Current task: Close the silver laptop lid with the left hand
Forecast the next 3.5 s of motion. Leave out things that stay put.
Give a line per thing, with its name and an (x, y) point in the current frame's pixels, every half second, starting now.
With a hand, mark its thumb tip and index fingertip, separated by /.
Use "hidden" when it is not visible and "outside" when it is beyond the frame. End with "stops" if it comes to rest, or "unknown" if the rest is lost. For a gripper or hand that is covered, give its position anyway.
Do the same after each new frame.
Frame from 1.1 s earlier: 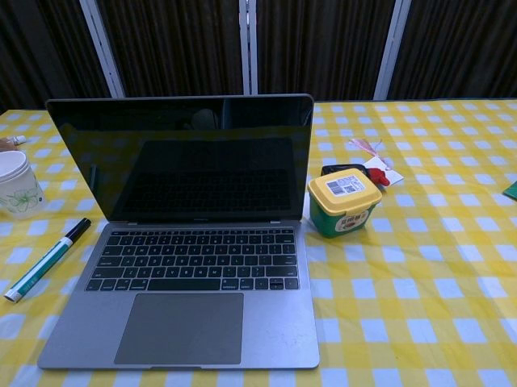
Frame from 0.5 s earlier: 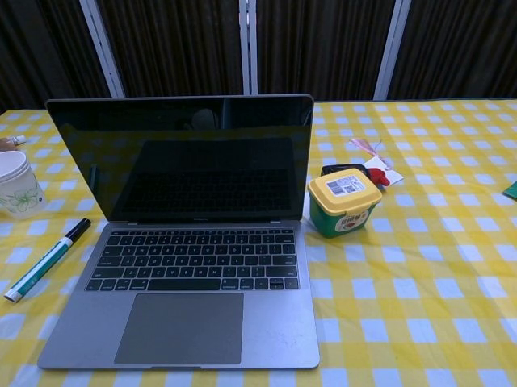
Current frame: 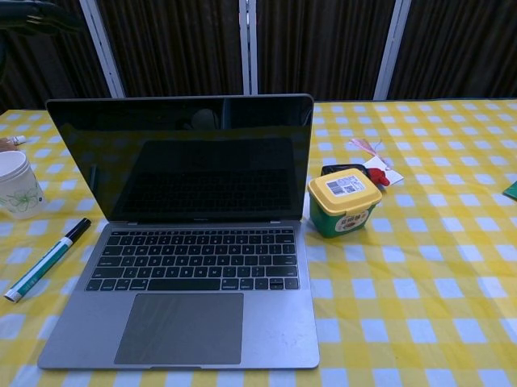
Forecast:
silver laptop: (184, 231) (184, 233) (182, 243) (182, 270) (185, 296) stops
left robot hand: (2, 44)/(83, 29) (61, 68)/(124, 90) (47, 93)/(107, 124) (28, 141)/(93, 180) (42, 209)/(103, 252) (80, 267)/(132, 308) (99, 268)/(147, 303) (93, 231)/(147, 263)

